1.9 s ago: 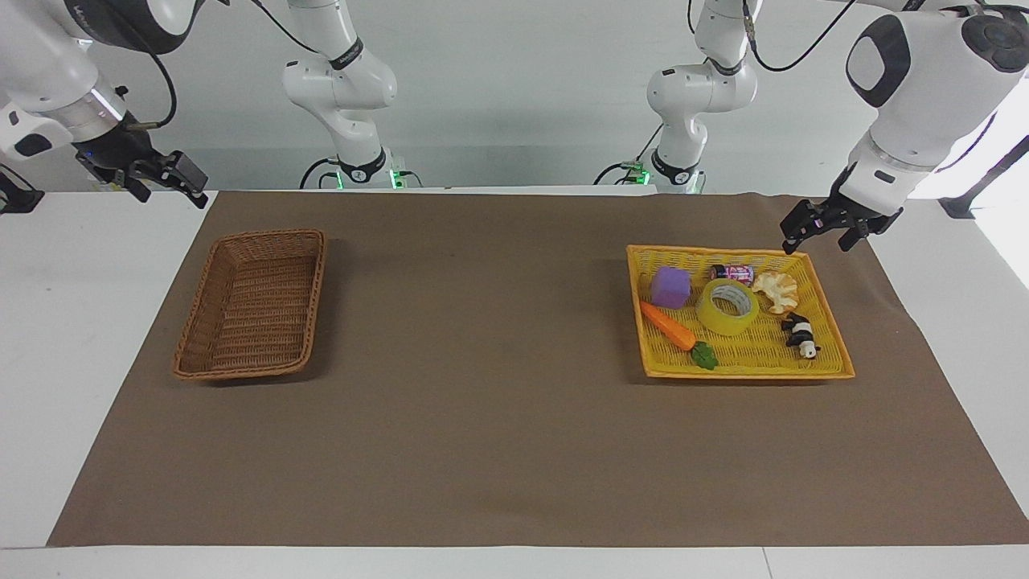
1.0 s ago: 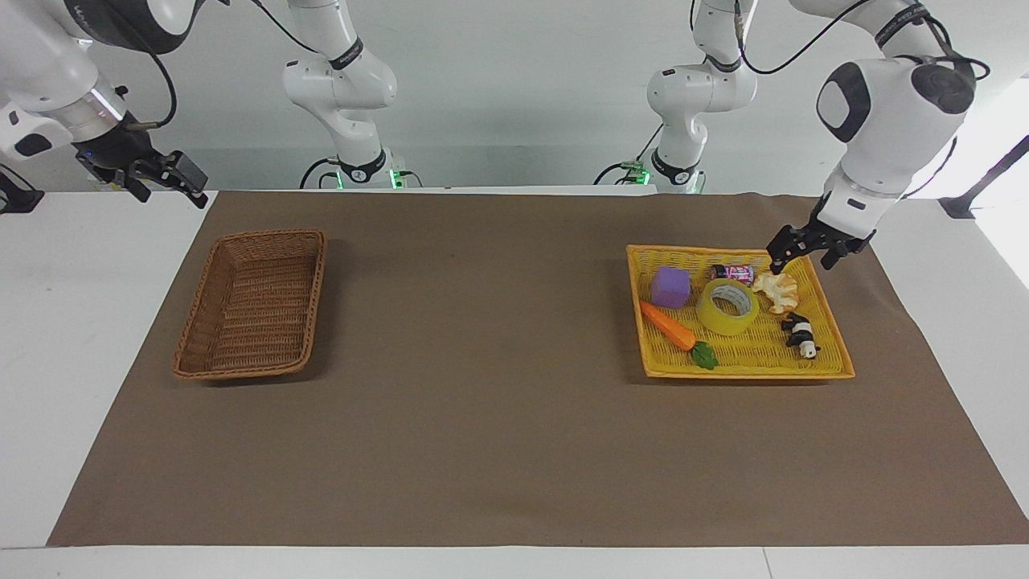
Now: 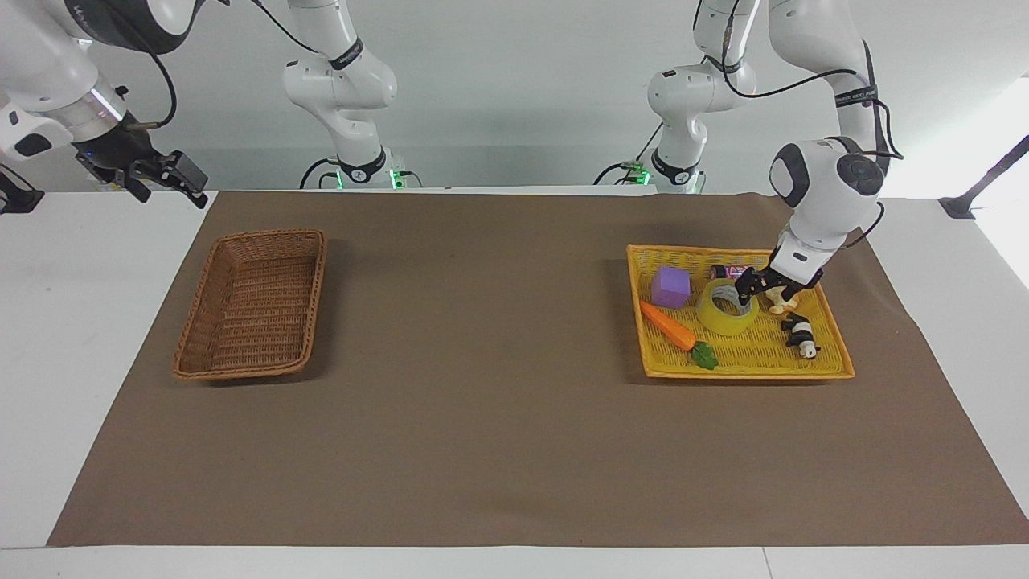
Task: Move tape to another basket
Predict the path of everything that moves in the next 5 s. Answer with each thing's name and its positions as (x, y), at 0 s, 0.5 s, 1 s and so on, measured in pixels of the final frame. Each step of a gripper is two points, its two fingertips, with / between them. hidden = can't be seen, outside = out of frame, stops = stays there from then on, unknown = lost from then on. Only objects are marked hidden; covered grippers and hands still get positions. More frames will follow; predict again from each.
yellow tape roll: (727, 307) (727, 307) (727, 307) (727, 307) (727, 307) (724, 308) (728, 309) (698, 303) (601, 287) (561, 283) (558, 283)
robot's left gripper: (745, 303)/(785, 299) (740, 304)/(779, 300) (733, 304)/(773, 301) (728, 307)/(768, 305) (724, 313)/(764, 311) (730, 315)/(754, 314) (741, 317)/(750, 316) (719, 314)/(730, 314) (598, 297)/(608, 298) (571, 294)/(581, 295) (572, 296)/(582, 297)
robot's right gripper: (148, 197)/(201, 203) (148, 197)/(201, 203) (148, 197)/(201, 203) (148, 197)/(201, 203) (148, 197)/(201, 203) (148, 197)/(201, 203) (148, 197)/(201, 203) (148, 197)/(201, 203) (148, 197)/(201, 203) (155, 192)/(209, 195) (251, 210)/(287, 188)

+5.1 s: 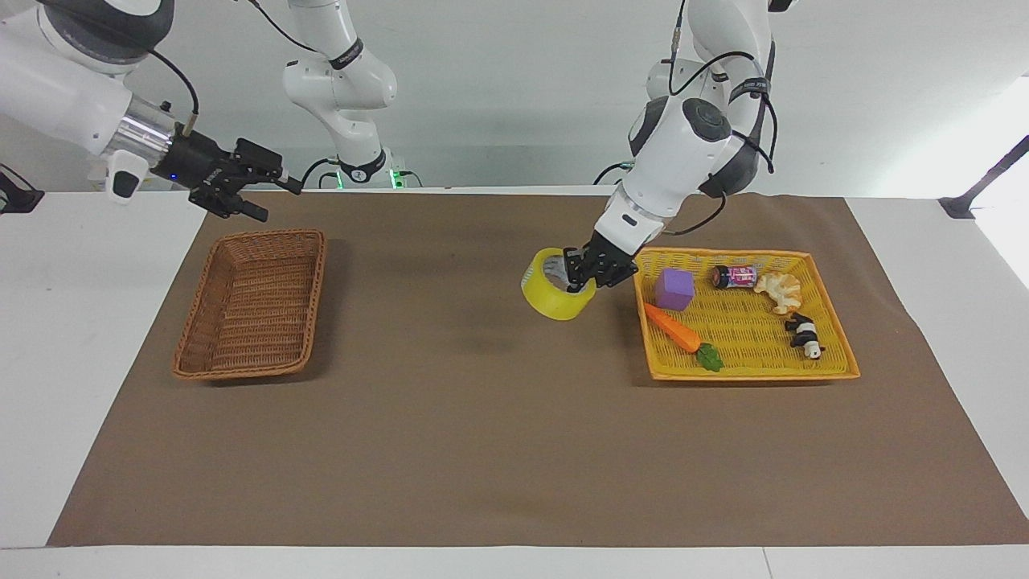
yellow tape roll: (558, 283) (558, 283) (556, 283) (556, 283) (556, 283) (556, 283) (556, 283) (556, 283) (556, 283) (531, 281) (469, 276)
robot's left gripper: (572, 296)/(582, 297) (571, 296)/(581, 297) (571, 295)/(581, 296) (571, 295)/(581, 296) (570, 295)/(580, 296) (570, 295)/(580, 296) (570, 295)/(580, 296) (570, 295)/(580, 296) (570, 295)/(580, 296) (564, 283)/(592, 287) (660, 257)/(704, 258)
robot's right gripper: (267, 215)/(299, 190) (379, 253)/(396, 219) (461, 275)/(479, 242) (496, 285)/(516, 256) (509, 289)/(530, 262) (521, 287)/(543, 260) (524, 286)/(544, 262) (529, 285)/(544, 267) (530, 285)/(543, 269) (529, 285)/(543, 269) (466, 282)/(477, 265)

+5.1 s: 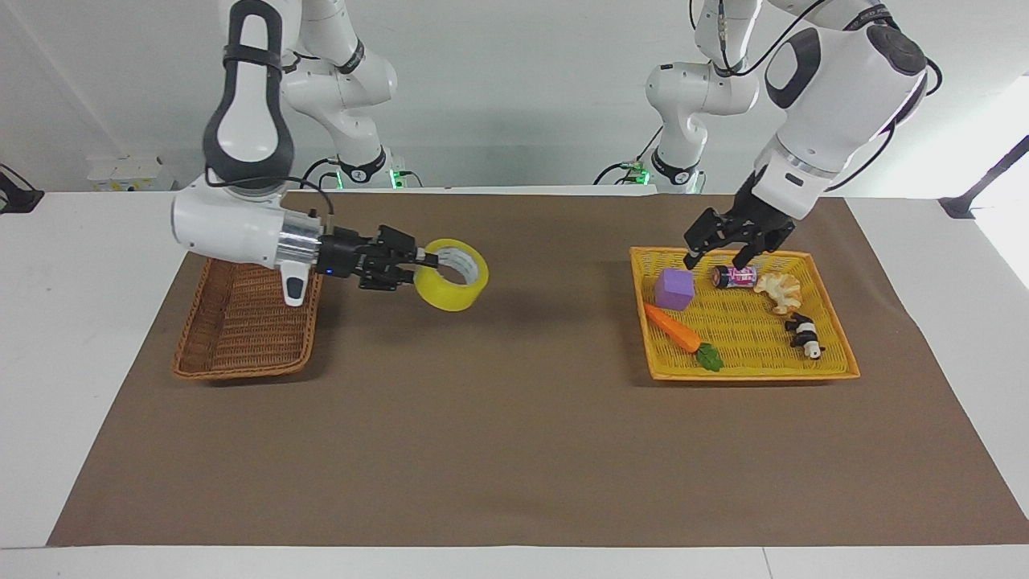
yellow tape roll: (452, 275) (306, 255) (261, 277) (267, 286) (272, 288) (270, 294) stops
robot's left gripper: (693, 266)/(739, 267) (781, 269)/(831, 271) (801, 264)/(853, 265) stops
robot's right gripper: (425, 279)/(434, 262) (283, 256)/(285, 240) (242, 281)/(243, 266) (247, 290)/(250, 274) (253, 291)/(256, 276) (246, 296)/(252, 272) (230, 300)/(242, 272) (213, 285)/(243, 255) (207, 244)/(256, 228) (180, 223)/(237, 218) (184, 220)/(242, 216)

